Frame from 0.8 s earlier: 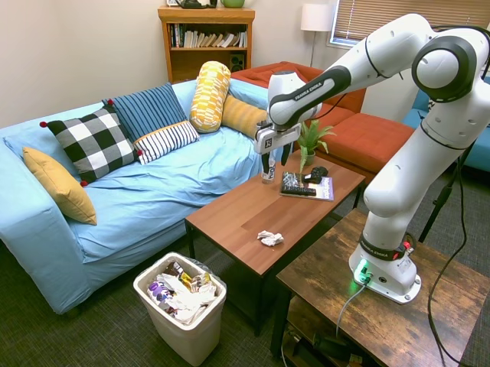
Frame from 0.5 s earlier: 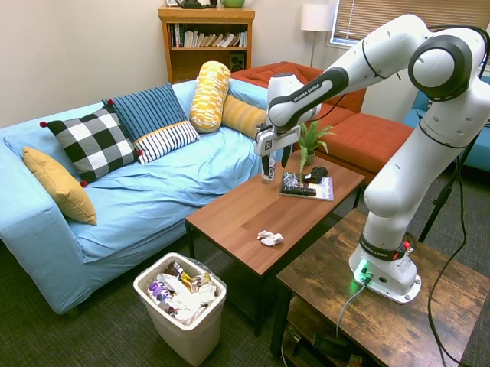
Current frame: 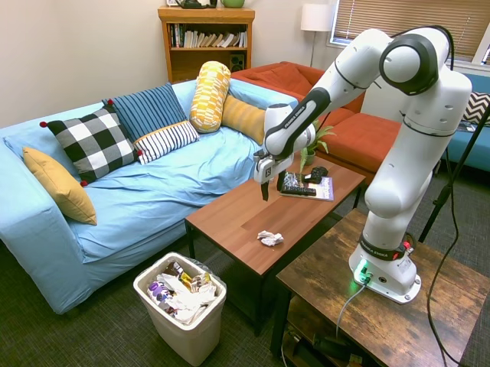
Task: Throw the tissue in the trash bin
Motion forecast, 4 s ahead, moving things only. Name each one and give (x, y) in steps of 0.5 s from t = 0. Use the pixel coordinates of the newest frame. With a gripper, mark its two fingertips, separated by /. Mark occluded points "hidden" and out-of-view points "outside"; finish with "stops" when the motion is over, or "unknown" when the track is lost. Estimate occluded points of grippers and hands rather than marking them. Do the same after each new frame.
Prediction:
crumpled white tissue: (270, 239) (270, 239) (270, 239) (270, 238) (268, 233) (267, 227) (234, 238) (198, 249) (191, 274)
robot gripper: (266, 200)/(279, 191) (269, 225)/(279, 214) (268, 242)/(278, 230) (265, 246)/(275, 235) (263, 239)/(269, 231) (261, 232)/(264, 228) (227, 243)/(229, 240) (190, 256)/(192, 252) (176, 267)/(185, 259)

